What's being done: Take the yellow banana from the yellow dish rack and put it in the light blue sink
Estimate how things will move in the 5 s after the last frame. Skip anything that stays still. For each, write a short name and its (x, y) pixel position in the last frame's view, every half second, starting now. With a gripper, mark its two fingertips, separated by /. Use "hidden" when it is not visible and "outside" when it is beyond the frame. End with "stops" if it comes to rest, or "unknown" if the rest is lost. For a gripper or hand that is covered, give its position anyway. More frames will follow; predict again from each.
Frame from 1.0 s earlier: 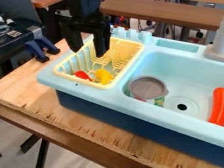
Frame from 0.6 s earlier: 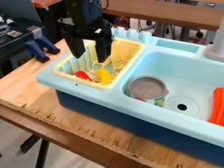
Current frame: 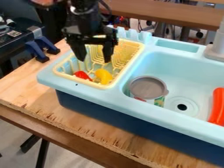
yellow banana: (104, 79) (104, 79) (104, 79) (104, 78) (105, 78) (98, 59) (121, 39) (155, 61) (189, 83) (201, 96) (200, 102)
black robot gripper: (82, 61)/(107, 62) (93, 69)/(119, 67) (92, 77)/(118, 71) (94, 81)/(116, 75) (97, 82)/(115, 78) (94, 56)/(111, 57) (119, 35)/(137, 40) (150, 58)/(169, 61) (182, 81)/(202, 82) (193, 95)/(213, 96) (191, 101)/(214, 103)

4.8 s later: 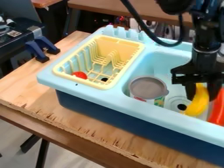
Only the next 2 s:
yellow banana: (199, 101) (203, 104) stops
orange-red toy sausage: (218, 108) (223, 112) (223, 109) stops
black robot gripper: (191, 100)/(211, 101) (190, 104)/(218, 105) (190, 80)/(223, 82) (182, 60)/(217, 65) (177, 49)/(212, 54)

